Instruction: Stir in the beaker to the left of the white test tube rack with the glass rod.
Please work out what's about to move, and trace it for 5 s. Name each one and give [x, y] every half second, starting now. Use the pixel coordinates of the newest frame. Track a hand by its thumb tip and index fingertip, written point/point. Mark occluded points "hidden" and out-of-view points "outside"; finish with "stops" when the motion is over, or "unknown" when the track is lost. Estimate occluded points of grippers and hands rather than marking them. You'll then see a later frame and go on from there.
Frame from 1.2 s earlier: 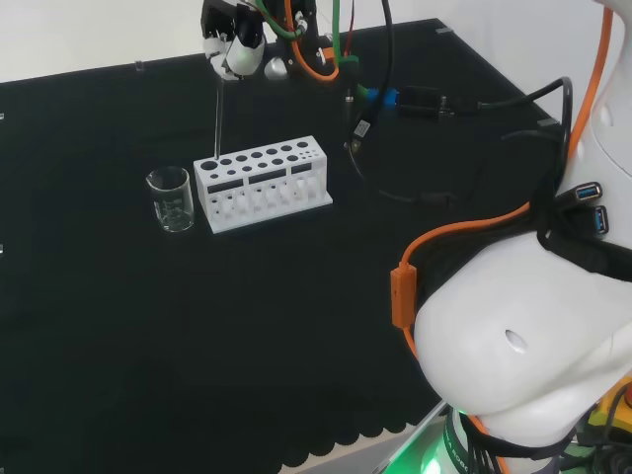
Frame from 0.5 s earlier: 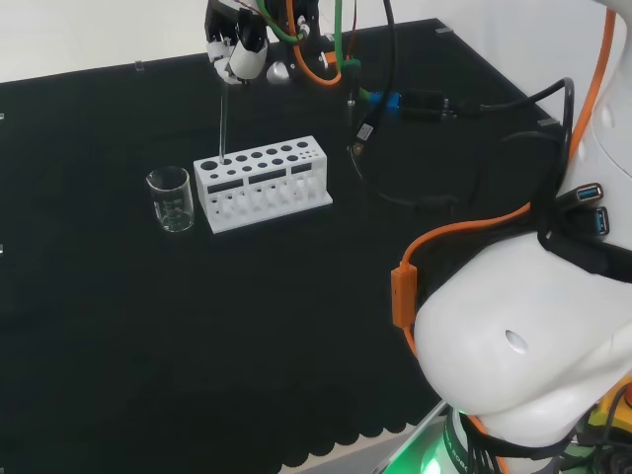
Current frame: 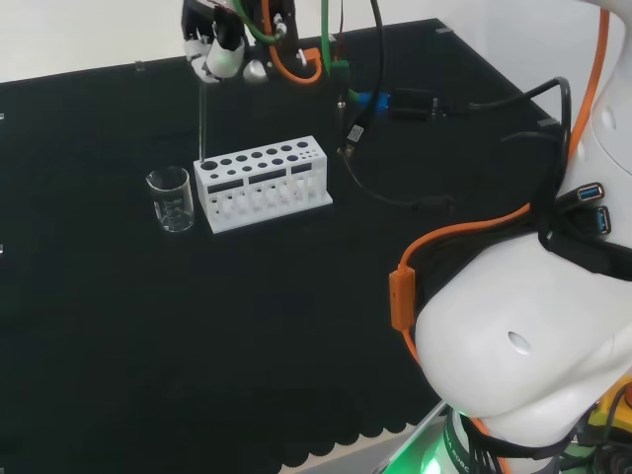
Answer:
glass rod: [202, 102] [178, 106] [161, 109] [153, 110] [161, 110] [171, 117] [173, 133] [171, 151] [172, 152] [174, 147] [186, 141]
five-fingered robot hand: [208, 74]/[196, 59] [182, 77]/[171, 61] [166, 81]/[154, 66] [159, 82]/[147, 66] [167, 81]/[155, 65] [176, 87]/[165, 71] [178, 103]/[166, 89] [175, 121]/[164, 108] [175, 120]/[164, 108] [175, 116]/[164, 104] [195, 109]/[184, 97]

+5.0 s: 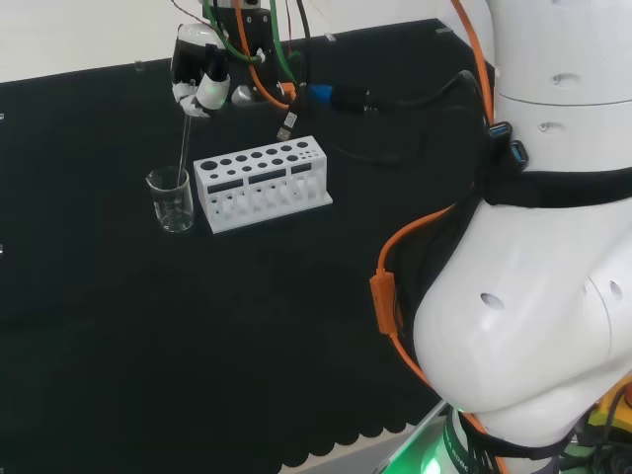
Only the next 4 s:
glass rod: [186, 141] [177, 153] [166, 158] [171, 155] [177, 152] [177, 156] [165, 160] [161, 160] [168, 158]
five-fingered robot hand: [195, 109]/[184, 97] [181, 122]/[169, 111] [170, 127]/[159, 115] [173, 124]/[162, 113] [179, 122]/[168, 110] [179, 125]/[168, 113] [166, 131]/[155, 119] [162, 130]/[151, 118] [169, 127]/[158, 116]

